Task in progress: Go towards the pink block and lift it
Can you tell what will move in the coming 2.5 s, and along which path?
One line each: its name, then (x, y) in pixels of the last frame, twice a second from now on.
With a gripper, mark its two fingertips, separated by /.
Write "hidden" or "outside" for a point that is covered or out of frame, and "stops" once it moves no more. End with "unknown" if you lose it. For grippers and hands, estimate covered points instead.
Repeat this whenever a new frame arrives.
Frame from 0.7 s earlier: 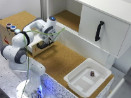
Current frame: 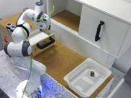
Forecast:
gripper: (45, 27)/(37, 26) (38, 21)/(31, 22) (34, 20)/(28, 22) (33, 22)/(28, 24) (33, 23)/(28, 25) (31, 23)/(29, 24)

